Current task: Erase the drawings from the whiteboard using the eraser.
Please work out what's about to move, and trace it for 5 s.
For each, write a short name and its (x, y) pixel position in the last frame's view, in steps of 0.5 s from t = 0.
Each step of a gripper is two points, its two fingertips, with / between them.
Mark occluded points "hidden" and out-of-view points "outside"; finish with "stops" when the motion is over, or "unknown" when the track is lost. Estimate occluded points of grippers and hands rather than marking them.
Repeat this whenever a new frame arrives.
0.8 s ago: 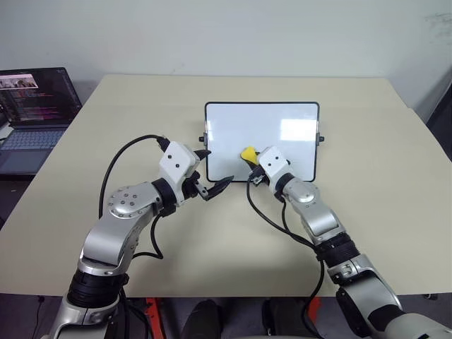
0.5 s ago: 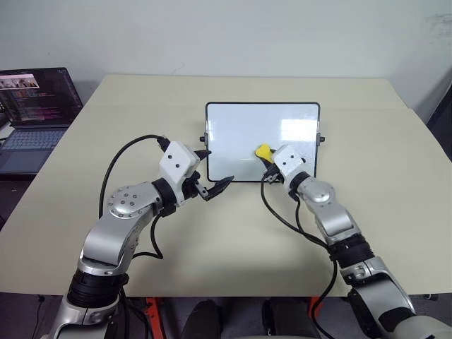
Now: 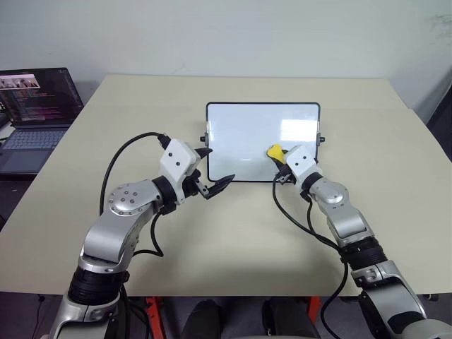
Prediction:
yellow eraser: (279, 155) (280, 151) (287, 150) (319, 155) (343, 176) (341, 190) stops
left gripper: (213, 150)/(235, 175) (212, 150)/(234, 174) (215, 149)/(237, 173) (230, 157)/(251, 184) (238, 170)/(254, 201) (238, 171)/(254, 202) (237, 169)/(254, 201) (236, 167)/(253, 198) (208, 169)/(232, 188) (183, 180)/(213, 188) (180, 187)/(213, 192)
right gripper: (271, 157)/(285, 150) (272, 153)/(287, 146) (278, 152)/(293, 145) (311, 157)/(326, 152) (335, 177)/(350, 172) (333, 186)/(350, 184) (326, 183)/(352, 182) (327, 180)/(357, 178) (327, 180)/(363, 183) (332, 186)/(373, 191) (345, 196)/(381, 197)

